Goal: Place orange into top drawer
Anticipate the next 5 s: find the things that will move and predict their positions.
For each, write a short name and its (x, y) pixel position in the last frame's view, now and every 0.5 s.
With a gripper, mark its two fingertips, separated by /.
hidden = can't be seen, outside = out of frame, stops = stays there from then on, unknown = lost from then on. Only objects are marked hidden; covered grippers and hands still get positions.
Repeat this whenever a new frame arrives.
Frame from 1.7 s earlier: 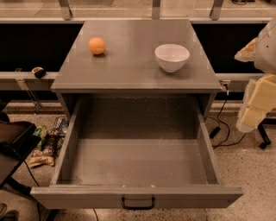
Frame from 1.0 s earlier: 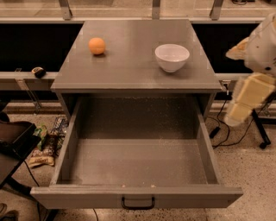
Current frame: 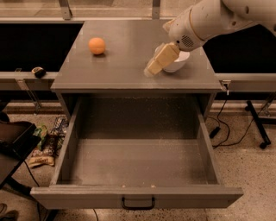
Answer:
orange: (97, 46) (97, 46) (97, 46) (97, 46) (97, 46) (97, 46) (97, 46) (96, 46) (95, 47) (97, 46) (112, 34)
robot gripper with yellow fingers: (147, 74)/(164, 26) (139, 68)/(157, 26) (125, 64)/(143, 27) (108, 60)/(126, 29) (96, 57)/(115, 30) (88, 55)/(107, 31) (84, 54)/(102, 32) (85, 52)/(97, 38) (87, 50)/(95, 42) (88, 50)/(96, 41) (103, 38)/(111, 30)

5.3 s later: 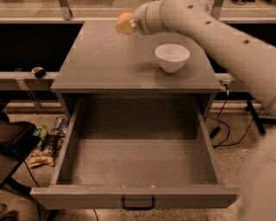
orange: (127, 23) (140, 47) (150, 103) (151, 114) (152, 126) (151, 132) (143, 128) (143, 129) (146, 132) stops
robot gripper with yellow fingers: (117, 27)/(126, 18) (129, 53)/(139, 41) (139, 108)/(148, 95) (141, 120)/(149, 107) (143, 131)/(150, 119) (142, 137)/(149, 126) (135, 133)/(142, 123) (134, 133)/(143, 122) (132, 137)/(147, 119) (131, 141)/(152, 114) (136, 139)/(158, 108)

